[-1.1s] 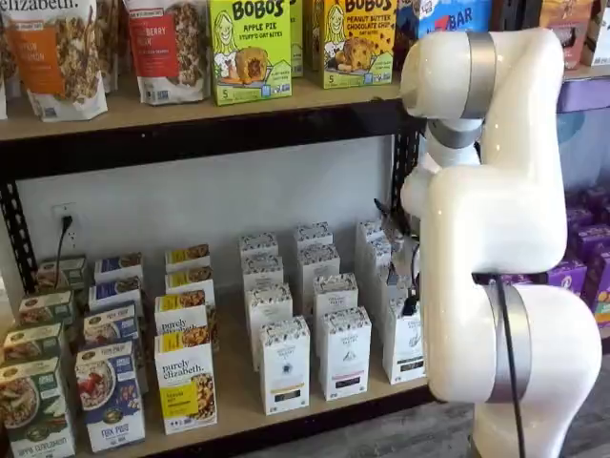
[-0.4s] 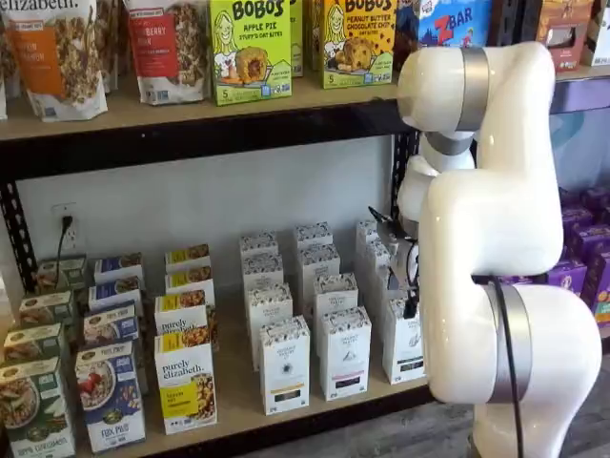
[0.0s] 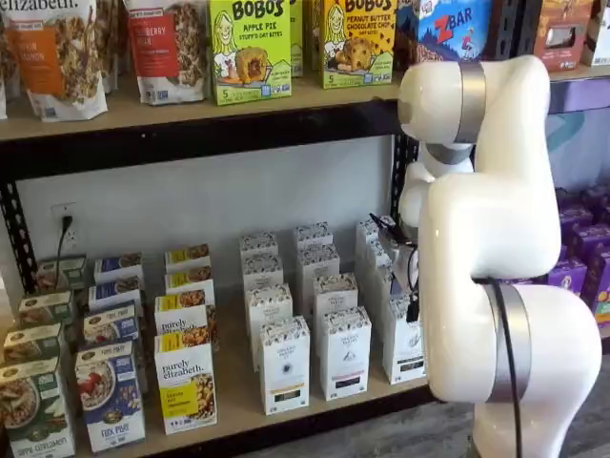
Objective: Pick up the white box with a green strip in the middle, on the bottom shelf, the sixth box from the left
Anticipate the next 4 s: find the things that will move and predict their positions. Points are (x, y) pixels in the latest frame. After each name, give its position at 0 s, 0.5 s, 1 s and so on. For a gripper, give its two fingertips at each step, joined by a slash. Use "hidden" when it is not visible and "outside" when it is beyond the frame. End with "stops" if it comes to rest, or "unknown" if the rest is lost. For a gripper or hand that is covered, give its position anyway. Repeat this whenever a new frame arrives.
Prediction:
robot gripper: (412, 323)/(432, 310) (413, 326)/(433, 315) (413, 333)/(433, 322) (413, 338)/(433, 326) (412, 340)/(428, 328) (411, 339)/(426, 328) (410, 339)/(425, 328) stops

